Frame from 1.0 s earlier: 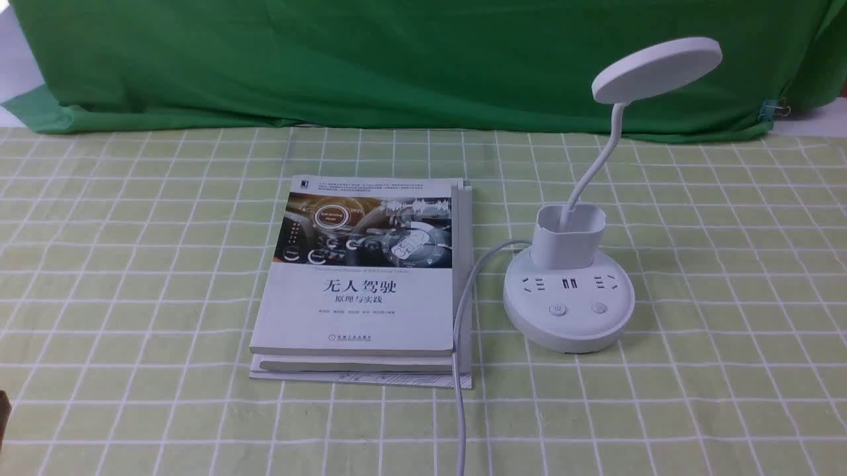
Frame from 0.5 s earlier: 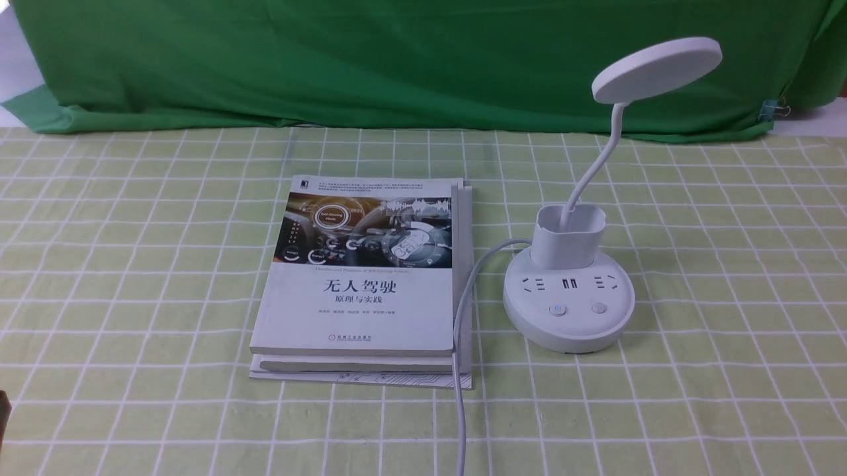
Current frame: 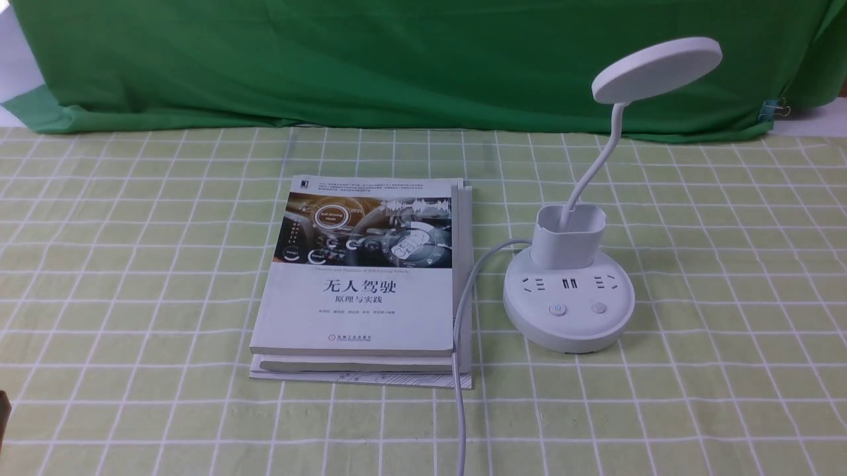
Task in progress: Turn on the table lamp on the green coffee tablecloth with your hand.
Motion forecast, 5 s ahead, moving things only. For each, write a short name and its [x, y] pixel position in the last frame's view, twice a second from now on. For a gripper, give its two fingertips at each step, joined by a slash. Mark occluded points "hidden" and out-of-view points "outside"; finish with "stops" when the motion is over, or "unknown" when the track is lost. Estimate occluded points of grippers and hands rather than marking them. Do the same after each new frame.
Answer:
robot's right gripper: outside outside outside outside [782, 360]/[787, 360] [609, 285]/[611, 284] [598, 300]/[601, 299] [598, 305]/[600, 304] [593, 299]/[595, 298] [606, 267]/[609, 267] [660, 340]/[663, 339]

